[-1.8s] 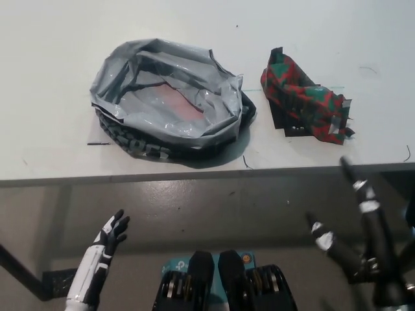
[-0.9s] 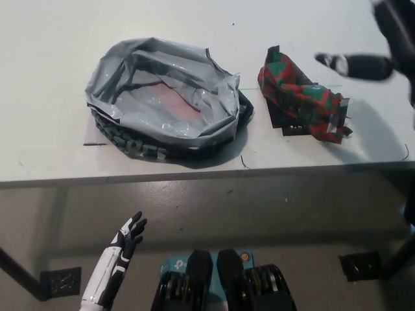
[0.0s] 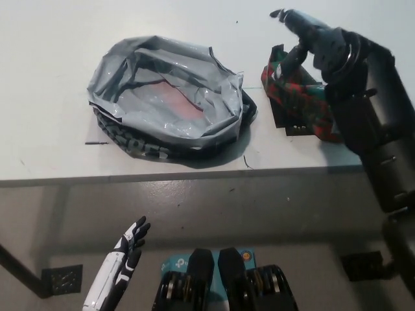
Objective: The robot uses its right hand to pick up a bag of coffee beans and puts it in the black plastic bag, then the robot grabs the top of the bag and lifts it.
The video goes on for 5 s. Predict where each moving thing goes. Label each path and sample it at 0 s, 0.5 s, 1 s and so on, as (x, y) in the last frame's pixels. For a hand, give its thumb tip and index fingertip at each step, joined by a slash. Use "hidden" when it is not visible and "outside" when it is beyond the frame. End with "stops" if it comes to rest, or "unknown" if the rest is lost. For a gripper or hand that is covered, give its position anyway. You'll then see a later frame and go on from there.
red and green coffee bag: (306, 99) (306, 99) (306, 99) (306, 99) (306, 99) (309, 96) (312, 92) (319, 93) (323, 98) (309, 91) (301, 34)
right robot hand: (274, 77)/(271, 15) (280, 107)/(282, 46) (300, 91)/(299, 32) (301, 95)/(300, 33) (299, 109)/(300, 52) (303, 115)/(309, 72) (307, 115)/(319, 83) (312, 100)/(329, 81) (317, 96)/(336, 86) (308, 86)/(325, 80) (305, 24)/(321, 21)

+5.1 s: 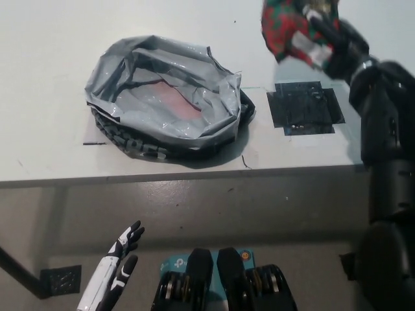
red and green coffee bag: (300, 21) (246, 1) (196, 30) (192, 51) (190, 56) (190, 51) (169, 101) (168, 110) stops
left robot hand: (135, 257)/(139, 222) (134, 257)/(138, 223) (137, 259)/(141, 224) (140, 258)/(145, 223) (144, 255)/(148, 220) (151, 256)/(155, 219) (156, 257)/(159, 220) (164, 254)/(167, 214) (166, 253)/(170, 214) (166, 252)/(170, 213) (168, 250)/(171, 211)
right robot hand: (305, 9)/(321, 6) (245, 0)/(263, 0) (190, 15)/(201, 0) (186, 39)/(190, 14) (183, 44)/(179, 14) (179, 38)/(168, 8) (171, 6)/(185, 1) (166, 0)/(183, 0) (169, 53)/(185, 0) (212, 110)/(213, 47) (216, 121)/(219, 67)

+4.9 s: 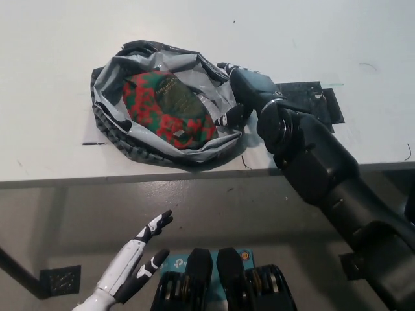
red and green coffee bag: (169, 110) (169, 111) (169, 111) (169, 110) (168, 108) (159, 100) hidden hidden hidden hidden (166, 90)
black plastic bag with grey lining: (169, 104) (168, 104) (168, 103) (169, 102) (167, 96) (158, 81) (153, 65) (153, 55) (155, 49) (162, 55) (174, 68)
left robot hand: (167, 251)/(171, 211) (169, 248)/(173, 208) (172, 246)/(176, 205) (176, 245)/(178, 203) (175, 244)/(177, 203) (177, 245)/(177, 204) (180, 246)/(177, 204) (182, 247)/(178, 204) (185, 248)/(180, 205) (188, 250)/(185, 208) (190, 249)/(189, 205)
right robot hand: (215, 123)/(218, 65) (219, 110)/(224, 75) (224, 97)/(228, 77) (232, 83)/(232, 66) (224, 66)/(228, 48) (195, 23)/(206, 16) outside outside outside outside outside

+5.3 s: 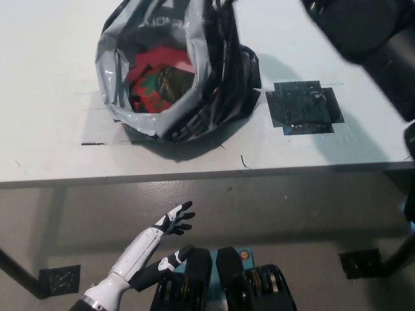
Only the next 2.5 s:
red and green coffee bag: (169, 92) (181, 95) stops
left robot hand: (193, 247)/(191, 203) (193, 249)/(192, 206) (191, 255)/(188, 212) (176, 237)/(179, 200) (168, 240)/(171, 205) (155, 282)/(157, 251)
right robot hand: outside outside outside (259, 154)/(267, 21) (257, 262)/(282, 167) (285, 310)/(298, 242)

